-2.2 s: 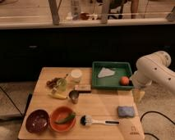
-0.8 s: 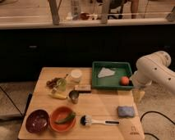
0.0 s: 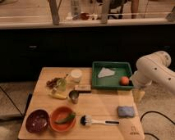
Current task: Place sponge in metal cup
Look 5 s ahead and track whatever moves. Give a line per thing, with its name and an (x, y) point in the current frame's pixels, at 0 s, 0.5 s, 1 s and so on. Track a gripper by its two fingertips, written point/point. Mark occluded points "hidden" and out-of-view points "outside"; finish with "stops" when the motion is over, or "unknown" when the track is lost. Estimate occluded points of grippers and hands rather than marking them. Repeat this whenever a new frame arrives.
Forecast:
robot's right gripper: (136, 102)/(131, 82) (136, 102)/(131, 82) (136, 102)/(131, 82) (136, 102)/(131, 82) (136, 105)/(131, 85) (136, 110)/(129, 90) (135, 118)/(127, 97) (133, 122)/(125, 102) (131, 124)/(122, 104) (130, 125)/(121, 105) (130, 125)/(120, 106)

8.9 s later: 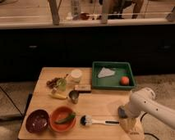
blue sponge: (126, 112) (127, 112) (127, 112) (128, 112) (129, 113) (129, 113) (128, 112) (128, 111) (128, 110) (127, 109) (127, 108)
robot's right gripper: (130, 129)/(122, 109) (130, 129)/(122, 110) (130, 129)/(122, 110) (131, 127)/(124, 108) (135, 125)/(129, 106) (134, 123)/(131, 109) (131, 117)/(130, 115) (130, 116)/(130, 115) (133, 114)/(132, 113) (134, 111)/(133, 109) (129, 108)/(129, 106)

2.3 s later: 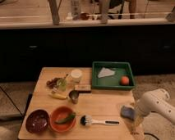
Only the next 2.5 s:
blue sponge: (129, 113) (129, 112) (128, 111) (128, 110) (127, 109) (127, 108)
robot's right gripper: (135, 125)/(132, 106) (132, 119)/(131, 113) (130, 117)/(130, 115) (132, 115)/(132, 114) (134, 112)/(133, 111) (132, 109)/(132, 108)

